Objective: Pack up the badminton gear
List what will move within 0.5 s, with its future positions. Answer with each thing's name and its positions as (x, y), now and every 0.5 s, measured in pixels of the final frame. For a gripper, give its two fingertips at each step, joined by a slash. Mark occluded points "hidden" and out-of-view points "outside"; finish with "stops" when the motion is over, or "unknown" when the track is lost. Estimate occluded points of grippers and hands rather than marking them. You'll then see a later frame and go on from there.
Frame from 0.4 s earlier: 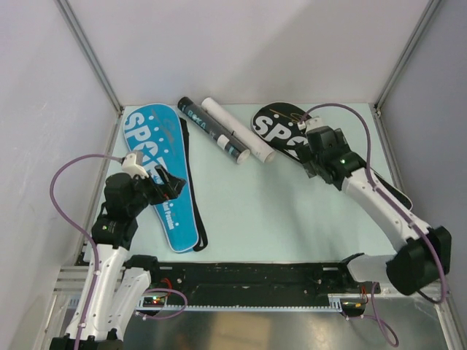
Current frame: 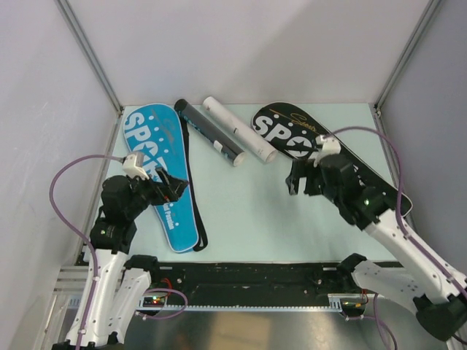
robot's right gripper: (288, 180)/(314, 177) (288, 191)/(312, 191)

